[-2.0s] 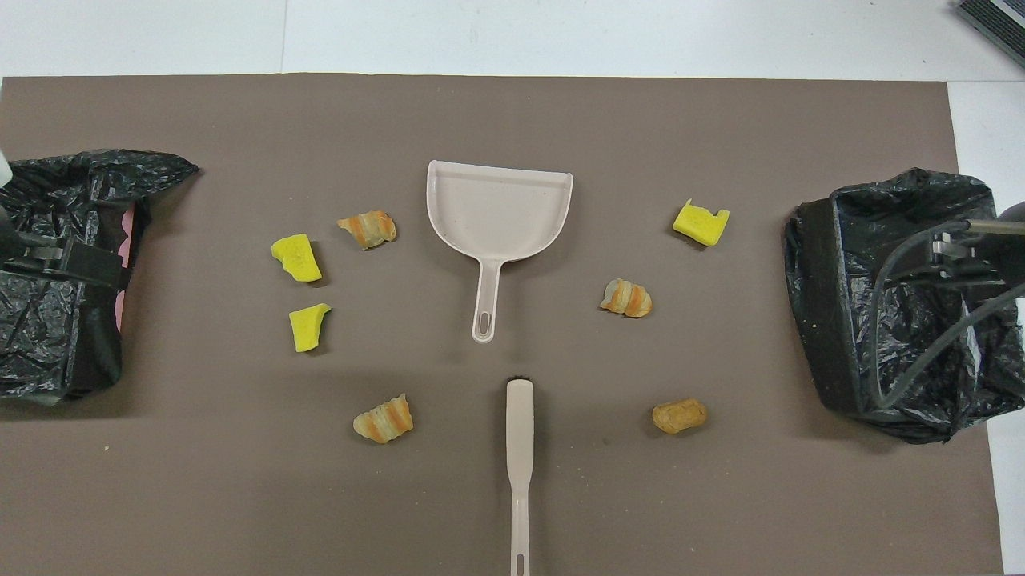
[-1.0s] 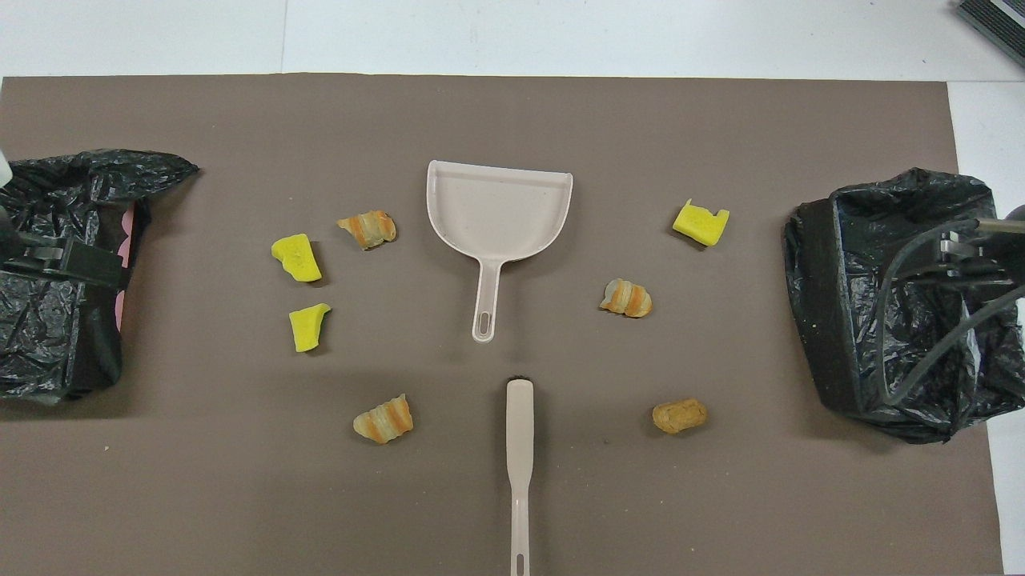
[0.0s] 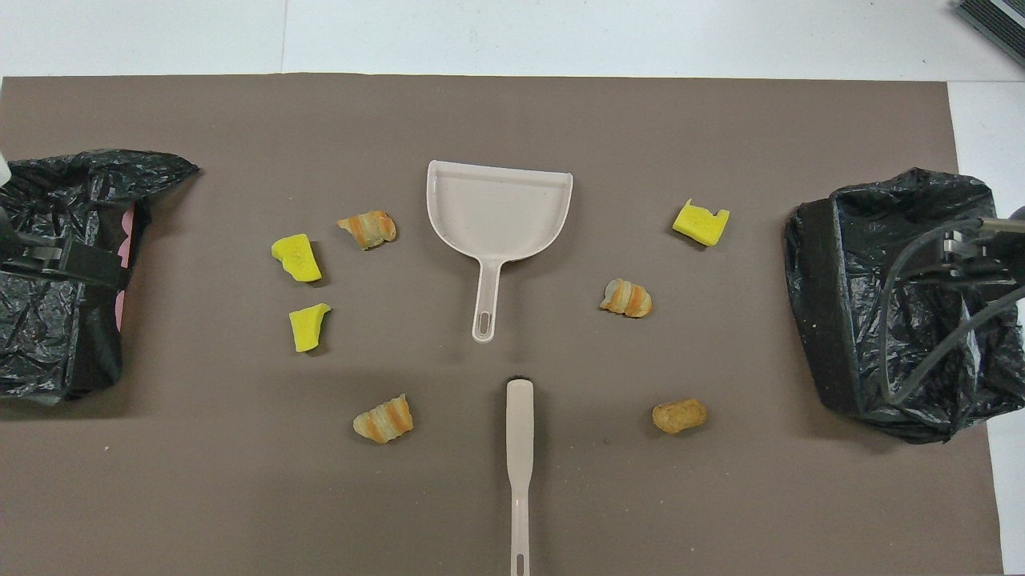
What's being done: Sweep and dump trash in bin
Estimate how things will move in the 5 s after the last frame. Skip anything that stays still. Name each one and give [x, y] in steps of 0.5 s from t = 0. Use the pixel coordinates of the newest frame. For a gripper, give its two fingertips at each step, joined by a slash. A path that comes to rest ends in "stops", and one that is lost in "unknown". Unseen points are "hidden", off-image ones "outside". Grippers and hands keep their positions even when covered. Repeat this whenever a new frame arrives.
beige dustpan: [497, 221] [497, 221] [497, 221] [497, 221] [497, 221] [497, 221] [497, 221] [497, 221] [497, 221] [494, 197] [508, 162]
beige hand brush: [519, 472] [519, 472] [519, 472] [519, 472] [519, 472] [519, 472] [519, 472] [519, 472] [519, 472] [516, 472] [486, 468]
robot's left gripper: [115, 277]/[29, 269] [111, 276]/[24, 268] [233, 346]/[150, 337] [366, 406]/[288, 395] [466, 448]/[398, 435] [526, 508]/[462, 498] [542, 524]/[479, 517] [539, 520]/[478, 514] [534, 519]/[483, 513] [524, 518]/[495, 514] [503, 517]/[486, 516]
robot's right gripper: [983, 290]/[888, 278] [975, 286]/[880, 276] [898, 266]/[807, 264] [730, 244]/[650, 237] [611, 264]/[540, 258] [540, 292]/[475, 289] [516, 293]/[454, 290] [508, 312]/[450, 311] [500, 321]/[472, 320] [508, 301]/[488, 301] [576, 240]/[555, 249]

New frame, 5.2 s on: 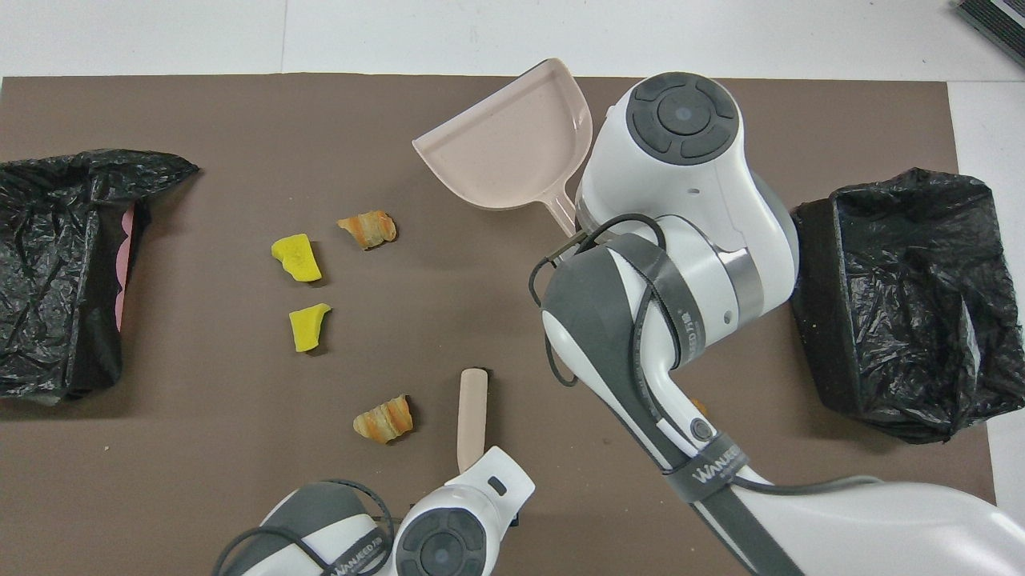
beige dustpan: [517, 147] [512, 210] [509, 247] [505, 285] [507, 294] [511, 297] stops
beige hand brush: [469, 466] [400, 448] [375, 464] [349, 480] [365, 432] [385, 387] [398, 359] [365, 341] [296, 312] [241, 284] [270, 279]
yellow sponge piece: [296, 258] [296, 258] [296, 258] [296, 258] [296, 258] [296, 258] [296, 258] [291, 251] [287, 244] [286, 245] [324, 256]
striped croissant piece: [384, 419] [368, 419] [371, 419] [373, 419] [388, 399] [415, 377] [433, 369] stops
robot's left gripper: [477, 505]/[460, 505] [416, 485]/[398, 490] [381, 504]/[363, 513] [377, 507]/[362, 519] [397, 459]/[383, 470] [408, 405]/[395, 417] [436, 368]/[423, 381] [399, 374]/[385, 386] [325, 341]/[308, 350] [223, 316]/[206, 321] [270, 308]/[253, 310]
robot's right gripper: [600, 245]/[580, 258] [635, 246]/[626, 267] [649, 248]/[648, 270] [616, 261]/[617, 282] [615, 266]/[617, 287] [617, 261]/[620, 282] stops

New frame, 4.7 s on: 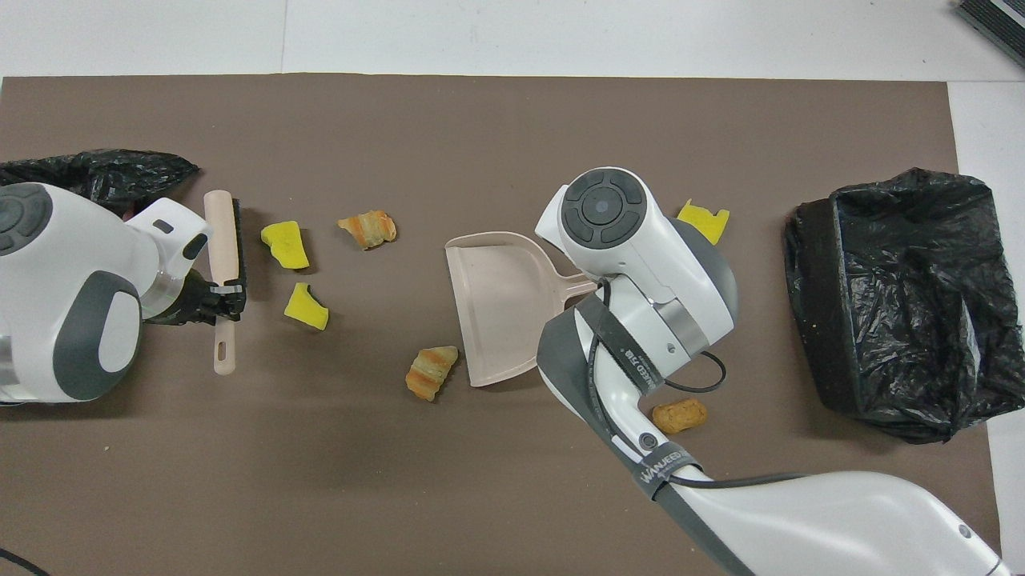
beige hand brush: [223, 275] [306, 282] [392, 310] [437, 340] [377, 338] [292, 358] [316, 393] [378, 403] [455, 368] [511, 349] [440, 311]
yellow sponge piece: [285, 245] [353, 264] [435, 294] [492, 321] [493, 323] [493, 323] [493, 323] [493, 323] [528, 286] [538, 285] [540, 275]
yellow sponge piece: [306, 307] hidden hidden [325, 312] hidden [318, 320] [334, 335] [373, 338] [453, 307] [508, 282] [504, 274]
striped croissant piece: [431, 371] [431, 371] [431, 371] hidden [432, 374] [432, 374] [432, 374] [432, 374] [519, 334] [532, 325] [528, 316]
striped croissant piece: [368, 229] [398, 227] [423, 227] [434, 229] stops
robot's left gripper: [232, 311]/[215, 315] [301, 310]/[285, 309] [398, 347]/[383, 340] [452, 384]/[435, 382] [381, 369]/[363, 371] [290, 387]/[273, 391] [317, 427]/[301, 433] [403, 431]/[388, 439] [476, 397]/[462, 405] [533, 378]/[518, 385] [461, 354]/[443, 359]

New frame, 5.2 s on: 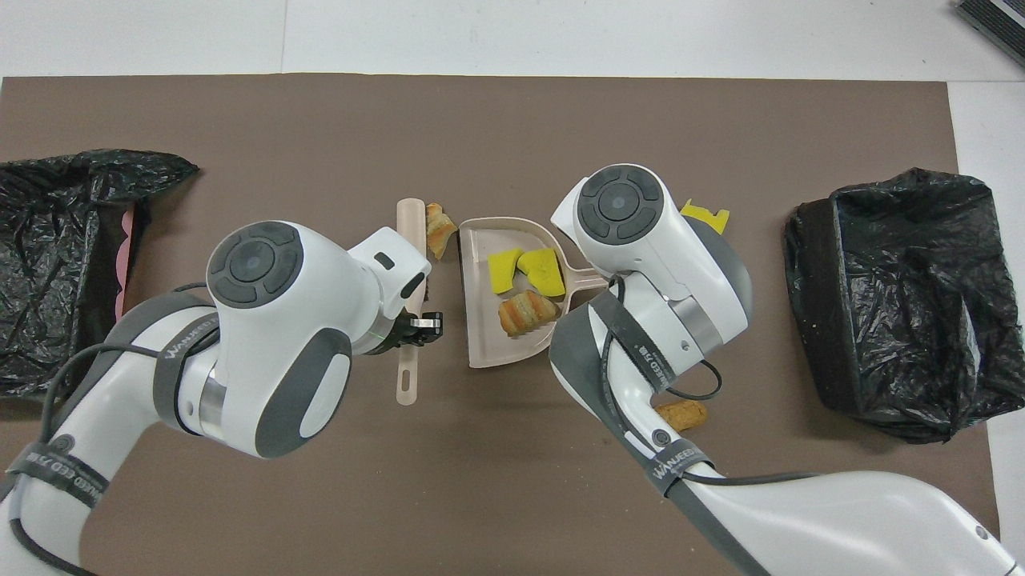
beige dustpan: [522, 288] [543, 259] [541, 261] [539, 264] [546, 258] [604, 233] [766, 241] [918, 280] [1000, 301] [1016, 299] [1013, 295]
beige hand brush: [410, 294] [391, 254] [420, 278] [475, 317] [428, 317] [412, 351] [475, 418] [501, 455] stops
yellow sponge piece: [541, 270] [562, 248] [561, 251] [559, 255] [566, 246] [624, 220] [782, 227] [939, 263] [1008, 280] [981, 280] [941, 279]
yellow sponge piece: [503, 270] [525, 240] [524, 243] [526, 251] [534, 245] [589, 219] [744, 227] [895, 264] [970, 286] [934, 280] [897, 280]
striped croissant piece: [527, 312] [543, 286] [540, 288] [542, 299] [551, 295] [608, 272] [765, 285] [921, 323] [997, 344] [964, 344] [917, 347]
striped croissant piece: [434, 229] [434, 229] [460, 242] [508, 279] [514, 278] [565, 254] [716, 265] [867, 306] [942, 328] [912, 323] [875, 317]
robot's left gripper: [418, 335]/[401, 337] [391, 294]/[375, 292] [419, 315]/[404, 314] [502, 368]/[486, 368] [421, 338]/[405, 342] [413, 377]/[397, 382] [497, 454]/[480, 458] [525, 501]/[508, 505] [535, 482]/[481, 498] [467, 392]/[408, 410] [369, 317]/[307, 325]
robot's right gripper: [632, 262]/[635, 283] [654, 253]/[653, 274] [652, 256]/[651, 276] [650, 259]/[649, 280] [644, 251]/[644, 272] [711, 212]/[711, 234] [907, 222]/[909, 246] outside outside outside outside

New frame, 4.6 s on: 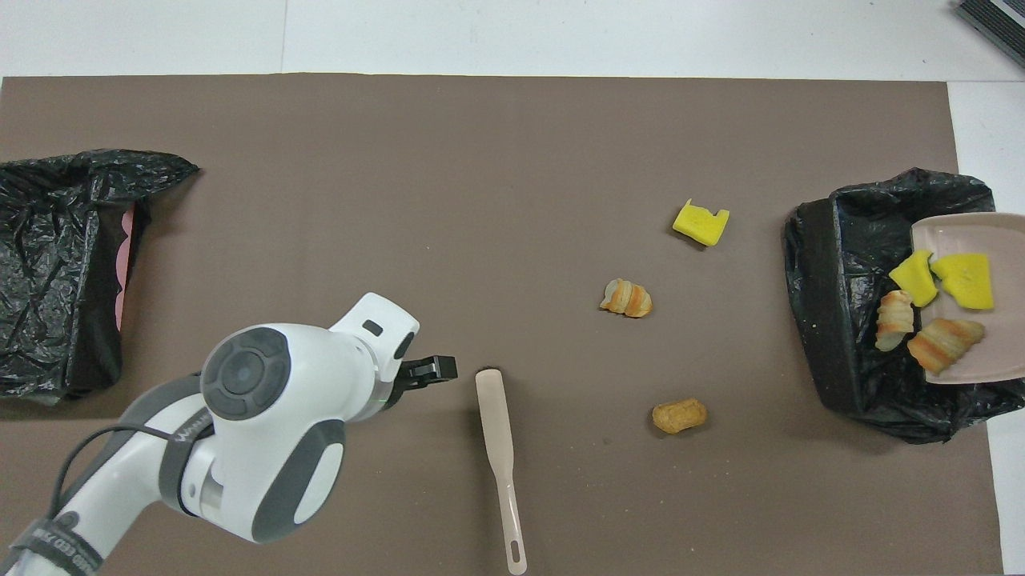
beige dustpan: [1015, 298] [1012, 294] [1021, 294] [1023, 291] [989, 255] [867, 180] [724, 94] [605, 89] [513, 149] [489, 173] [489, 176]
yellow sponge piece: [966, 280] [930, 278] [924, 287] [930, 295] hidden [937, 298] hidden [937, 298] stops
yellow sponge piece: [915, 277] [891, 282] [885, 285] [891, 288] hidden [897, 290] hidden [897, 290] stops
striped croissant piece: [945, 342] [907, 349] [910, 356] [915, 357] [918, 355] hidden [918, 355] stops
striped croissant piece: [894, 320] [868, 315] [868, 316] [868, 317] [868, 317] [868, 317] hidden [868, 317] stops
robot's left gripper: [440, 369]/[380, 383] [332, 302]/[268, 307] [218, 277]/[149, 279] [128, 270]/[57, 279] [69, 270]/outside [63, 268]/outside [68, 269]/outside [72, 275]/outside stops
robot's right gripper: outside outside outside outside outside outside [841, 182]/[816, 201] [648, 180]/[623, 186] [516, 249]/[494, 250] [499, 256]/[478, 256] [507, 265]/[477, 265]

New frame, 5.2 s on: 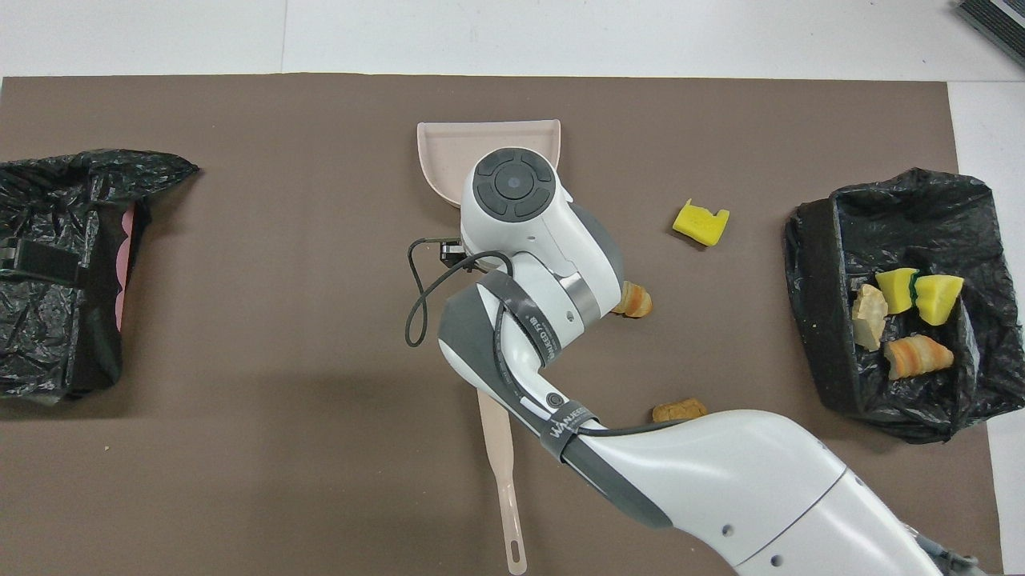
beige dustpan: [489, 176] [489, 176] [489, 176] [489, 176] [489, 176] [489, 176] [489, 176] [489, 176] [482, 173] [469, 164] [450, 166]
beige hand brush: [500, 462] [500, 462] [500, 462] [500, 462] [500, 462] [500, 462] [501, 462] [546, 458] [639, 438] [694, 460] [697, 477]
robot's left gripper: [73, 277]/outside [71, 277]/outside [66, 277]/outside [75, 274]/outside [238, 244]/[159, 234] [389, 230]/[322, 228] [494, 258]/[433, 265] [517, 259]/[459, 264] [499, 251]/[473, 253] [468, 235]/[448, 234] [403, 256]/[385, 246]
robot's right gripper: [511, 265]/[470, 264] [550, 266]/[481, 264] [587, 358]/[507, 365] [578, 465]/[508, 474] [548, 509]/[484, 519] [538, 525]/[478, 533] [517, 528]/[500, 530] [554, 525]/[536, 525] [641, 504]/[622, 499] [672, 529]/[655, 518] [659, 535]/[644, 522]

